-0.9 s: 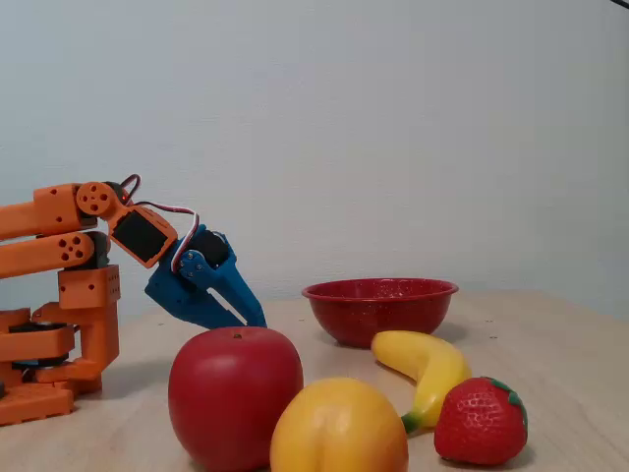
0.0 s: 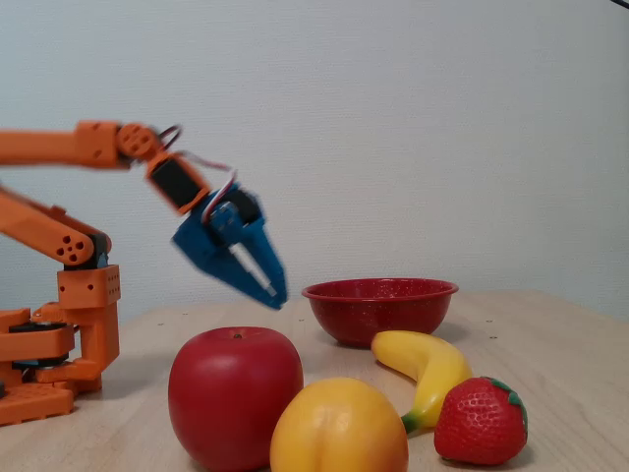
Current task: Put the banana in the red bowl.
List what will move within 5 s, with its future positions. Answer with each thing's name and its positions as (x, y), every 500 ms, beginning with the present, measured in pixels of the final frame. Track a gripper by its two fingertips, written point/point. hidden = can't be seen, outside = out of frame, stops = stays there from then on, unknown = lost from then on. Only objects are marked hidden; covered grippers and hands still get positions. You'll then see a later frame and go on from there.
yellow banana: (429, 372) (429, 372) (429, 372) (427, 373) (422, 377) (421, 283) (416, 245) (405, 261) (395, 277) (417, 273) (403, 278)
blue robot gripper: (278, 309)/(285, 300) (358, 301)/(365, 294) (369, 337)/(446, 318) (379, 382)/(476, 360) (396, 382)/(463, 375) (405, 283)/(470, 274) (400, 247)/(463, 233) (386, 270)/(444, 251) (372, 293)/(424, 269) (383, 227)/(405, 214) (365, 183)/(372, 175)

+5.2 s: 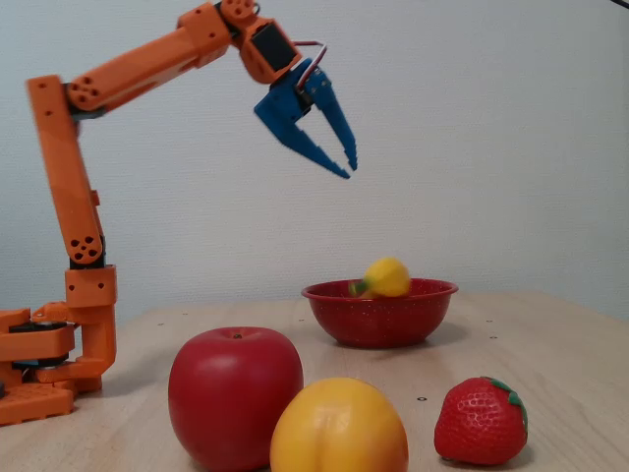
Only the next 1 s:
yellow banana: (385, 283) (396, 277) (406, 271)
blue robot gripper: (349, 178)/(355, 169) (303, 253)/(311, 244) (257, 328)/(267, 318)

